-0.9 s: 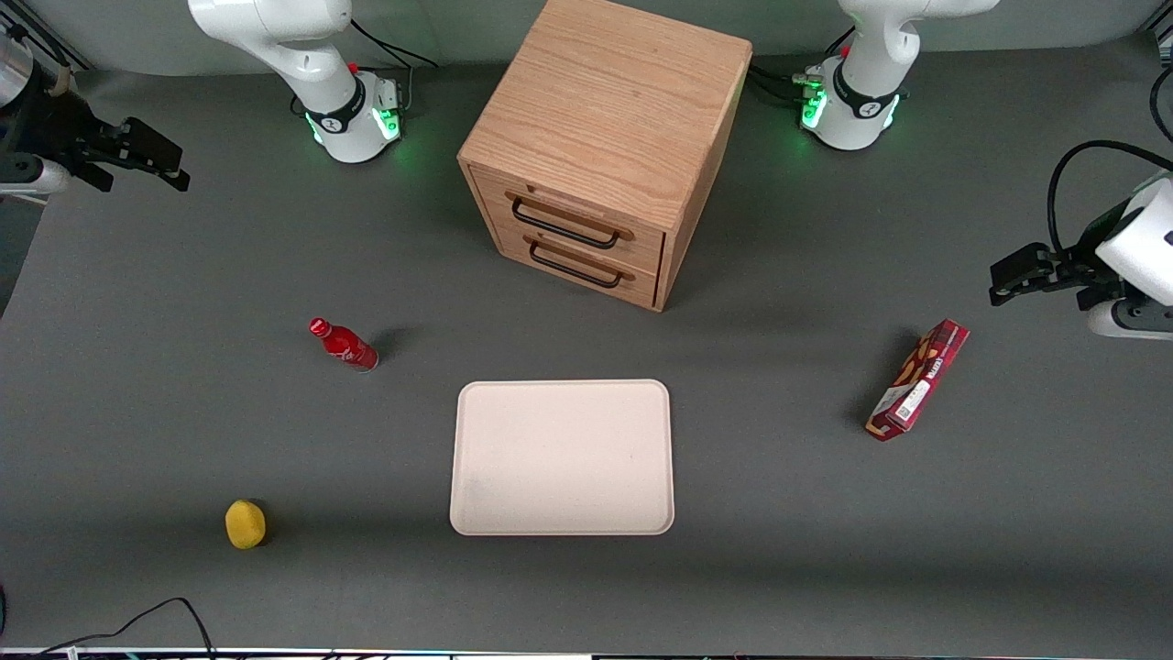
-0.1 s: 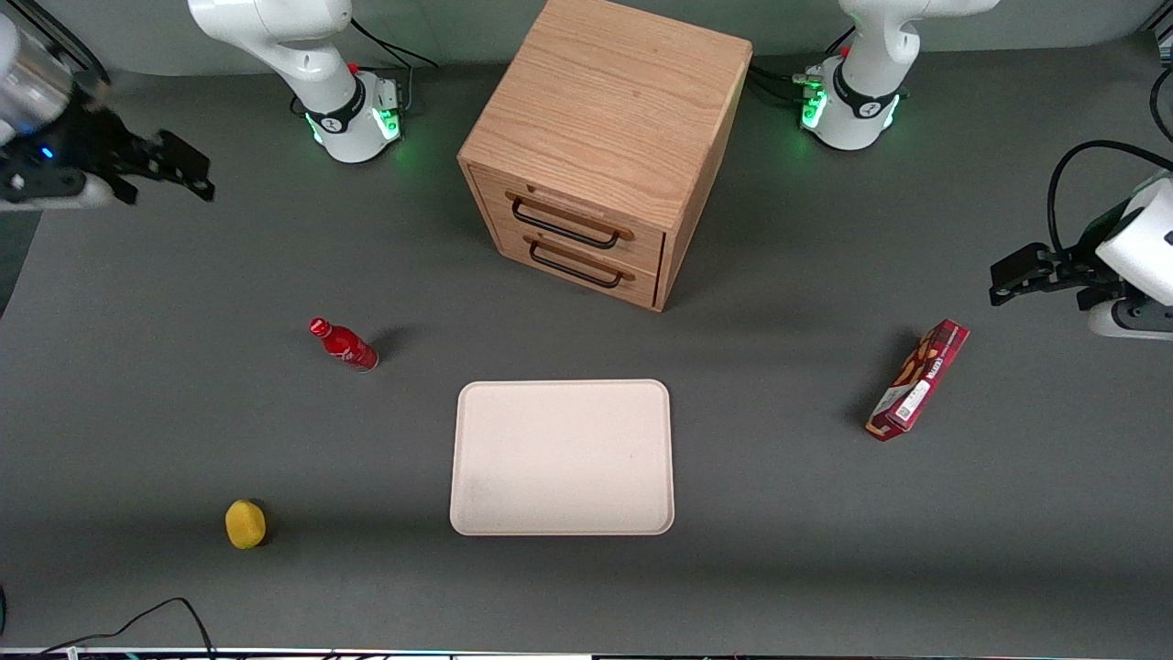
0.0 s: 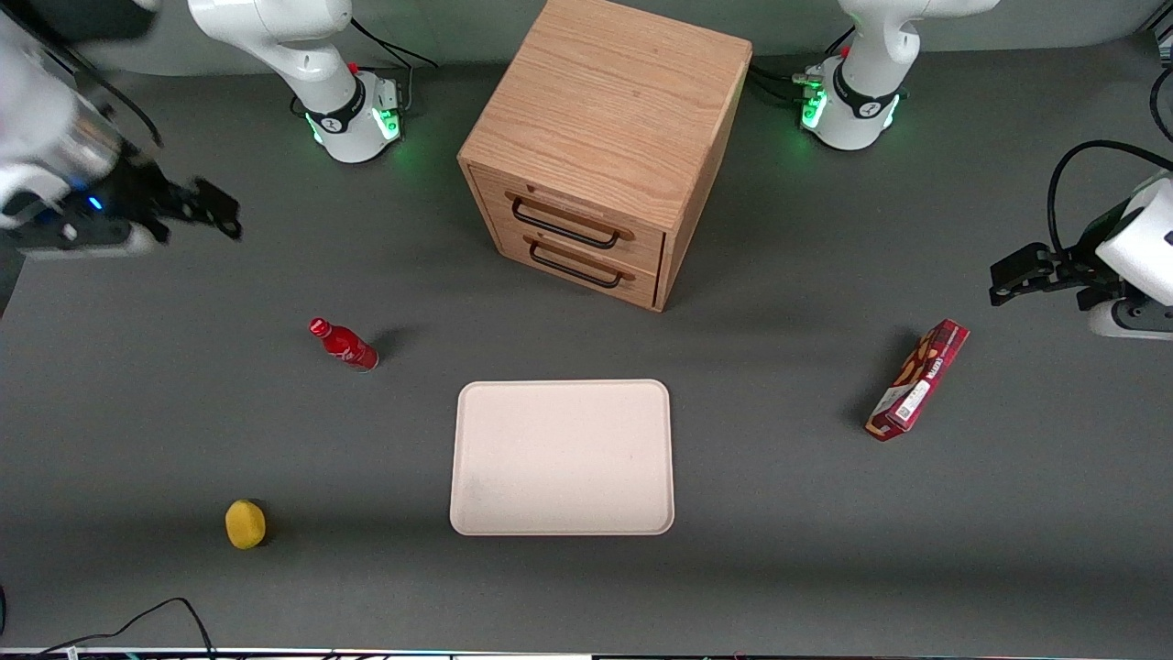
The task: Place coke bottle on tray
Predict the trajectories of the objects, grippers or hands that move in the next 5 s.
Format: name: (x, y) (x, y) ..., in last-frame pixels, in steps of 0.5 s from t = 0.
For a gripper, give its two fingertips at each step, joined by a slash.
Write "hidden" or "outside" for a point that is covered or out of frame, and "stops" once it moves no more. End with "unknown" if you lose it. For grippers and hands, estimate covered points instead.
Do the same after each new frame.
red coke bottle: (345, 345) (345, 345) (345, 345) (345, 345) (318, 330) (351, 369) (411, 430) (461, 481) (465, 495) stops
gripper: (170, 237)/(237, 234) (262, 322)/(316, 320) (295, 330)/(345, 328) (313, 333)/(334, 332) (299, 325)/(317, 324) (237, 278)/(261, 276) (352, 398)/(373, 401) (433, 469)/(450, 476) (437, 482)/(454, 489) (415, 476)/(458, 492) (246, 294)/(326, 304)

